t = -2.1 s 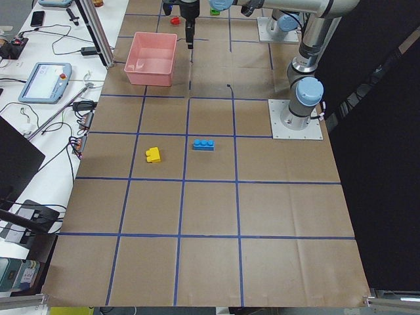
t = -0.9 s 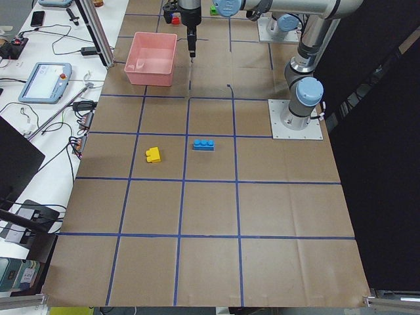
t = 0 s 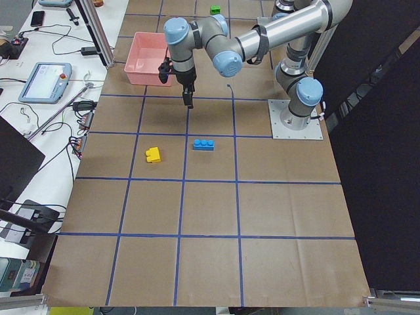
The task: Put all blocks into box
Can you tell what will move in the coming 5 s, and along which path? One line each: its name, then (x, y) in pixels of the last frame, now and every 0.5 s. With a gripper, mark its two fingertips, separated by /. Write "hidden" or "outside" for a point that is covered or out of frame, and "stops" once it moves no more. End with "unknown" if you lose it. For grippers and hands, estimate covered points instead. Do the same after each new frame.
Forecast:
blue three-stud block: (203, 145) (203, 145) (203, 145) (196, 135) (184, 118) (171, 101) (163, 87) (158, 76) (154, 66) (153, 71) (153, 71)
robot's left gripper: (191, 108)/(193, 93) (199, 131)/(201, 115) (203, 147)/(204, 131) (204, 151)/(205, 139) (201, 148)/(202, 143) (178, 119)/(181, 114) (155, 78)/(159, 74) (150, 61)/(153, 57) (153, 69)/(156, 65) (150, 70)/(158, 61) (145, 70)/(153, 60)
robot's right gripper: outside outside outside outside (211, 8)/(207, 2) (213, 10)/(209, 4) (216, 13)/(212, 8) (219, 14)/(216, 8) (219, 13)/(216, 8) (214, 8)/(214, 7) (208, 0)/outside

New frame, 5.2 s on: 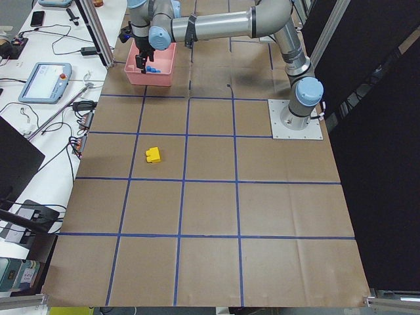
yellow block: (153, 155) (153, 155) (153, 155) (153, 155) (153, 155) (153, 155) (153, 150) (150, 116) (148, 83) (151, 63) (159, 63)
green block: hidden hidden (158, 11) (158, 25) (159, 47) stops
robot's left gripper: (145, 74)/(152, 63) (152, 101)/(160, 88) (147, 123)/(158, 111) (149, 145)/(165, 136) (146, 158)/(165, 153) (145, 158)/(162, 154) (147, 157)/(159, 155) (143, 133)/(155, 130) (142, 89)/(152, 84) (144, 63)/(153, 58) (150, 61)/(159, 53)
robot's right gripper: outside outside (166, 2)/(165, 1) (161, 36)/(160, 34) (159, 44)/(158, 37) (159, 25)/(159, 15) (163, 1)/outside (169, 11)/(167, 3) (173, 23)/(169, 16) (177, 27)/(173, 20) (176, 26)/(174, 22)

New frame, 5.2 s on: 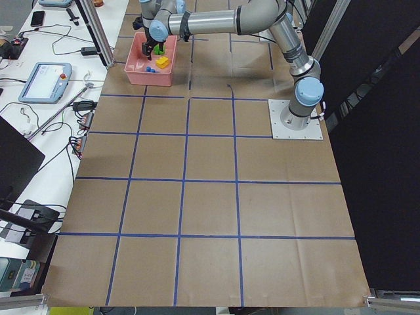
red block: hidden hidden hidden (155, 19) (157, 30) (158, 40) (158, 45) stops
robot's left gripper: (151, 60)/(161, 52) (159, 60)/(168, 50) (175, 60)/(182, 48) (188, 53)/(193, 40) (197, 51)/(201, 38) (203, 51)/(204, 37) (204, 52)/(205, 38) (204, 52)/(205, 38) (204, 51)/(205, 37) (201, 52)/(201, 38) (192, 50)/(194, 37)
robot's right gripper: (175, 25)/(174, 22) (167, 16)/(166, 13) (156, 8)/(156, 5) (154, 26)/(154, 23) (155, 44)/(157, 38) (155, 43)/(157, 33) (157, 44)/(159, 34) (161, 19)/(163, 10) outside outside outside

